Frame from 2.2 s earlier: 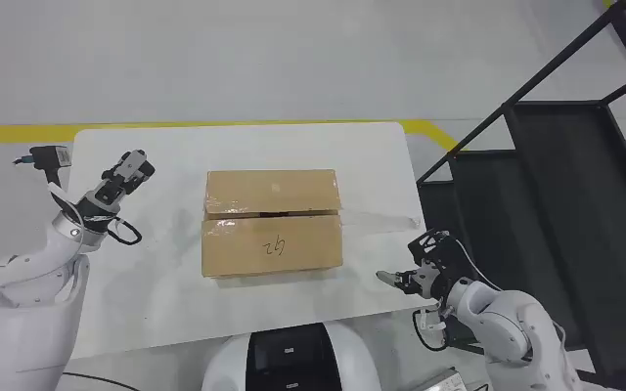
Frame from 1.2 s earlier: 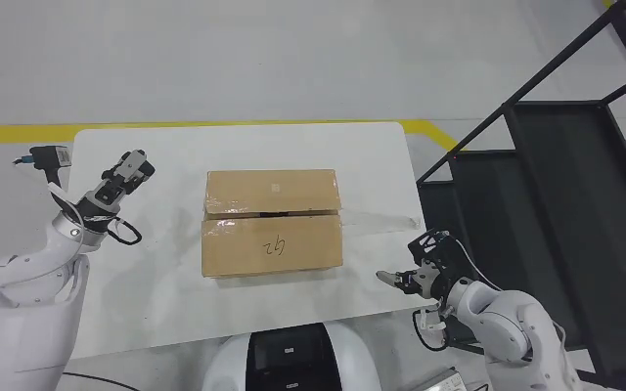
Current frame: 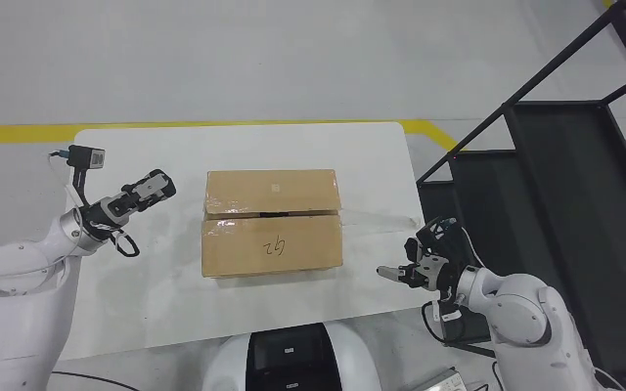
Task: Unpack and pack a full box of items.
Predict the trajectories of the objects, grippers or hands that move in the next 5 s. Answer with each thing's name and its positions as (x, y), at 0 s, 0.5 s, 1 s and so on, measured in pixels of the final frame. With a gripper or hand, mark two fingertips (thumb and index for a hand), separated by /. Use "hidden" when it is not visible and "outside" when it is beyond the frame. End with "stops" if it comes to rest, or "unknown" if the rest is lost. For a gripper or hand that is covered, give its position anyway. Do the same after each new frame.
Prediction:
robot's left gripper: (174, 177)/(163, 180) (174, 177)/(163, 180) (174, 177)/(163, 180) (174, 177)/(163, 180) (174, 177)/(163, 180) (174, 177)/(163, 180) (174, 177)/(163, 180) (165, 180)/(155, 177) (166, 180)/(162, 178) (177, 182)/(176, 180) (193, 190)/(188, 189)
robot's right gripper: (376, 273)/(408, 246) (376, 274)/(408, 246) (360, 257)/(370, 229) (361, 242)/(358, 224) (361, 242)/(358, 224) (361, 242)/(358, 224) (357, 240)/(355, 223) (349, 231)/(350, 220) (341, 237)/(334, 222) (330, 304)/(319, 283) (335, 309)/(331, 290)

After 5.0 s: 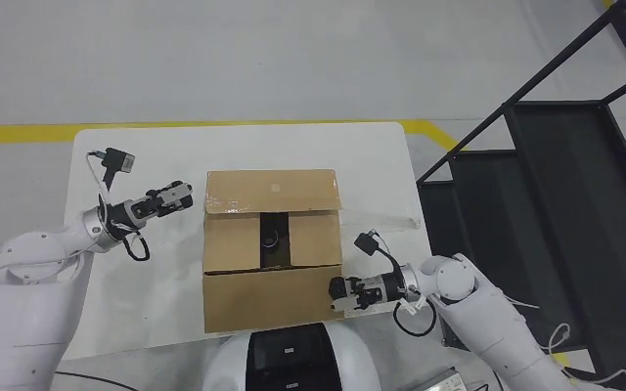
robot's left gripper: (193, 190)/(188, 189) (207, 207)/(202, 201) (217, 197)/(203, 191) (222, 153)/(202, 146) (228, 135)/(228, 123) (221, 140)/(231, 128) (197, 142)/(190, 140) (187, 177)/(173, 184) stops
robot's right gripper: (335, 309)/(331, 290) (394, 243)/(359, 227) (415, 237)/(375, 220) (414, 235)/(376, 219) (419, 239)/(382, 222) (411, 248)/(377, 228) (350, 230)/(335, 223) (314, 237)/(314, 234) (313, 237)/(313, 235) (263, 246)/(274, 239) (260, 246)/(273, 239)

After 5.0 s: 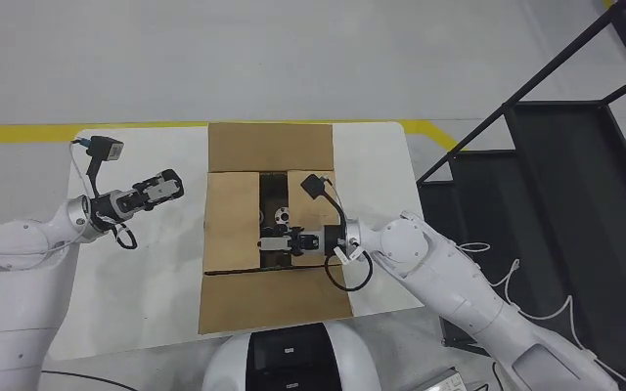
robot's left gripper: (185, 179)/(175, 186) (189, 178)/(184, 187) (181, 167)/(170, 172) (156, 153)/(120, 153) (162, 170)/(151, 152) (179, 185)/(177, 162) (188, 181)/(186, 159) (196, 161)/(191, 160) (259, 175)/(260, 167) (264, 185)/(266, 173) (280, 195)/(288, 180)
robot's right gripper: (260, 246)/(273, 239) (241, 247)/(264, 247) (223, 248)/(231, 243) (179, 270)/(192, 258) (178, 262)/(189, 251) (239, 232)/(234, 214) (260, 235)/(252, 217) (280, 223)/(275, 208) (319, 222)/(323, 216) (341, 233)/(341, 233) (339, 234)/(337, 231)

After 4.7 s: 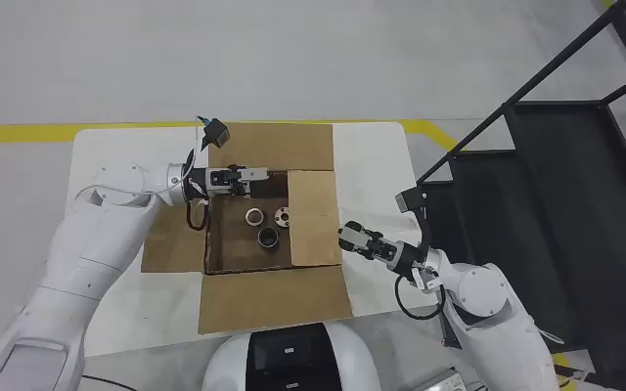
human hand: outside outside outside outside outside outside outside (564, 14)/(553, 19) (552, 11)/(539, 13) (564, 22)/(551, 23) (571, 23)/(559, 24)
robot's left gripper: (264, 185)/(266, 173) (284, 193)/(297, 177) (292, 186)/(303, 169) (309, 173)/(304, 153) (336, 173)/(331, 153) (320, 165)/(316, 152) (236, 157)/(223, 162) (141, 157)/(119, 155) stops
robot's right gripper: (341, 233)/(341, 233) (347, 238)/(344, 234) (338, 254)/(332, 249) (327, 272)/(321, 265) (321, 278)/(318, 279) (363, 240)/(359, 249) (366, 226)/(373, 241) (355, 225)/(365, 238) (324, 237)/(339, 219) (269, 259)/(310, 218) (262, 254)/(304, 212)

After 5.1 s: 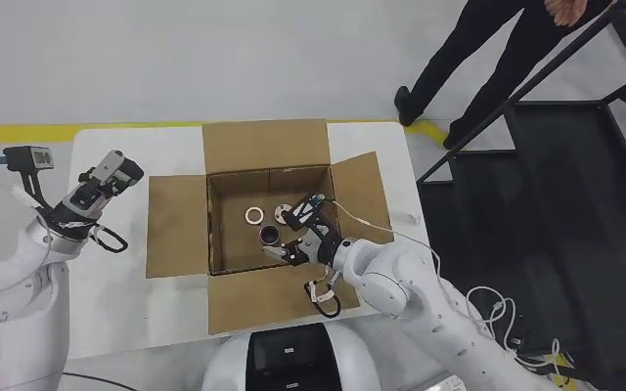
metal cylindrical sleeve: (270, 236) (270, 236) hidden hidden hidden hidden (309, 218) (321, 220) (361, 209) (408, 194) (424, 214)
robot's right gripper: (262, 254)/(304, 212) (247, 258)/(282, 211) (249, 258)/(280, 214) (252, 258)/(282, 218) (261, 245)/(274, 228) (255, 237)/(270, 218) (296, 224)/(316, 205) (311, 226)/(331, 208) (321, 220)/(341, 203) (394, 182)/(418, 170) (423, 221)/(445, 216)

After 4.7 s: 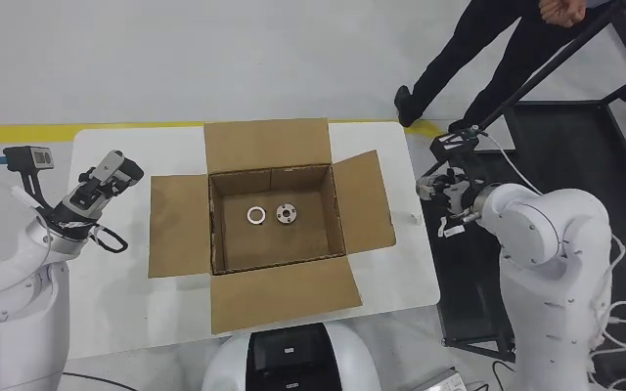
metal cylindrical sleeve: (426, 189) (422, 230) (417, 237) (412, 234) (408, 233) (408, 232) (408, 232) (408, 232) (408, 232) (408, 232) hidden
human hand: (569, 23)/(557, 22) (573, 23)/(561, 22) (573, 18)/(560, 17) (571, 11)/(557, 11) (570, 7)/(556, 7) (572, 17)/(559, 14) (574, 28)/(562, 20) (576, 34)/(564, 25) stops
robot's right gripper: (420, 189)/(444, 181) (418, 234)/(440, 229) (407, 240)/(427, 238) (402, 233)/(421, 233) (402, 228)/(421, 229) (400, 224)/(421, 226) (394, 222)/(442, 224) (409, 199)/(461, 200) (354, 195)/(401, 178) (337, 200)/(382, 180) (303, 206)/(345, 178)

